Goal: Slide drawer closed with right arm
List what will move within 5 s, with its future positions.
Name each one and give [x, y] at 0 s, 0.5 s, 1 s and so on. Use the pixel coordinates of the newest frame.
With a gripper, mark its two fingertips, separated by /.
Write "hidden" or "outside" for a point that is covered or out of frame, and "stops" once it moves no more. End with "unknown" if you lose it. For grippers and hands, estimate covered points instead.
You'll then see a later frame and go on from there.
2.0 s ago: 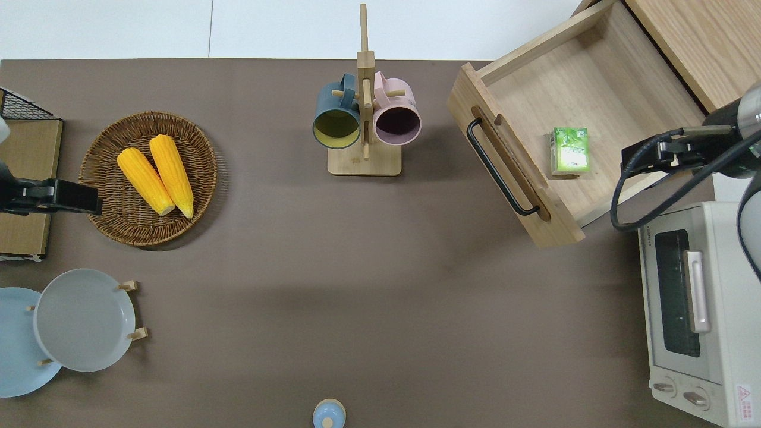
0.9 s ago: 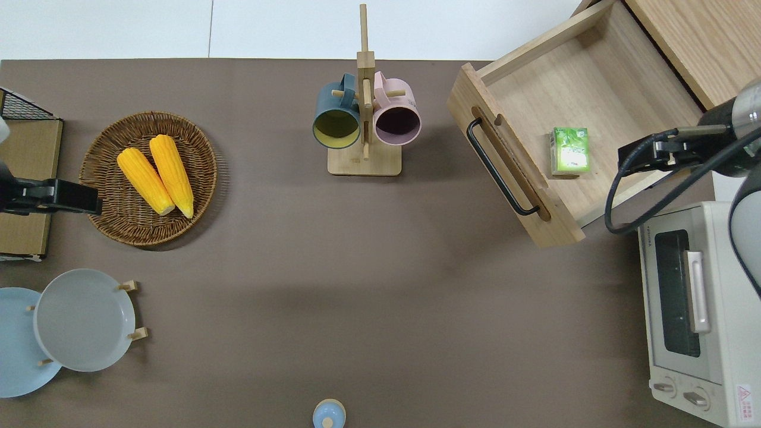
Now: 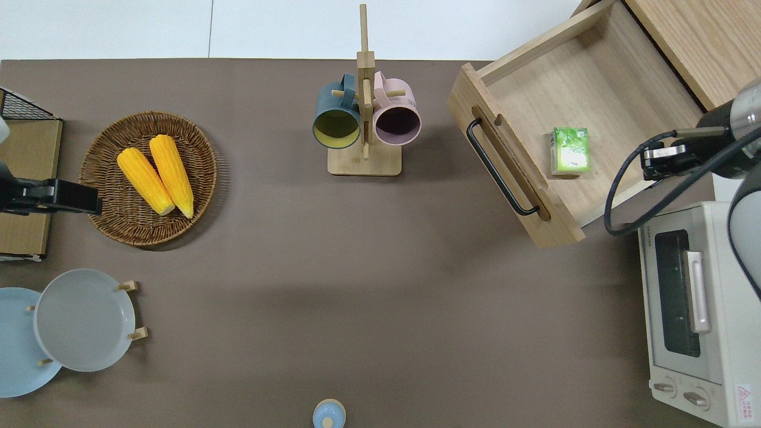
robot's right gripper: [652, 173]/[646, 173] [650, 174]/[649, 174] [654, 181]/[653, 181] [637, 196]/[636, 196] [567, 213]/[566, 213] [493, 218]/[493, 218] [448, 217]/[447, 216] [446, 196]/[445, 196] [442, 192]/[442, 192] [458, 175]/[458, 175] [462, 168]/[461, 168]

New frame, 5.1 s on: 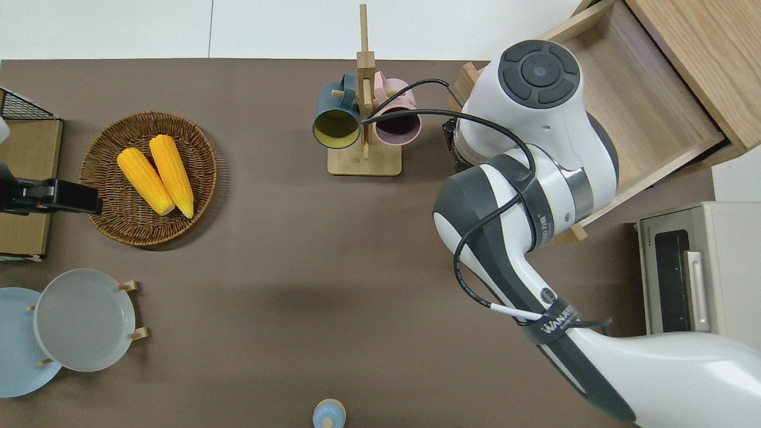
wooden drawer with black handle: [577, 121] [596, 111] [614, 100] [631, 89] [644, 78] [652, 72] [655, 69] stops
robot's right gripper: [462, 167]/[461, 167] [486, 158]/[486, 158] [507, 145]/[507, 145] [524, 123]/[523, 123] [547, 119]/[546, 119] [574, 116]/[573, 116] [592, 117]/[592, 117] [593, 120]/[593, 120] [594, 123]/[594, 122] [576, 124]/[576, 124] [529, 153]/[528, 152]

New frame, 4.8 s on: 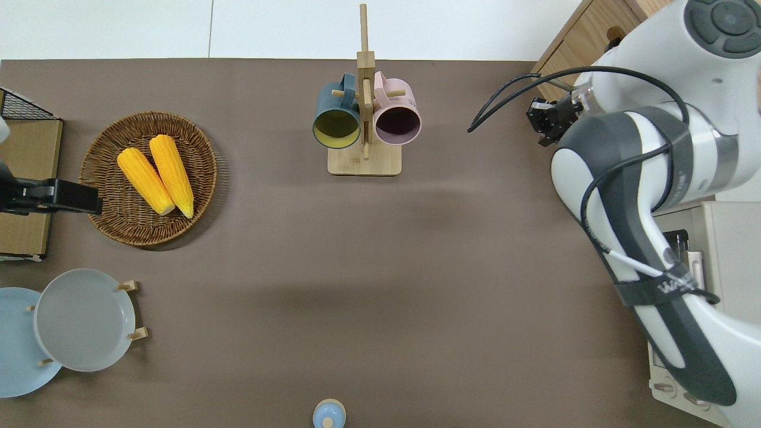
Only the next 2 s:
robot's right gripper: [541, 141]/[541, 141] [535, 171]/[534, 171] [590, 179]/[590, 179] [636, 177]/[636, 177] [652, 177]/[649, 177]

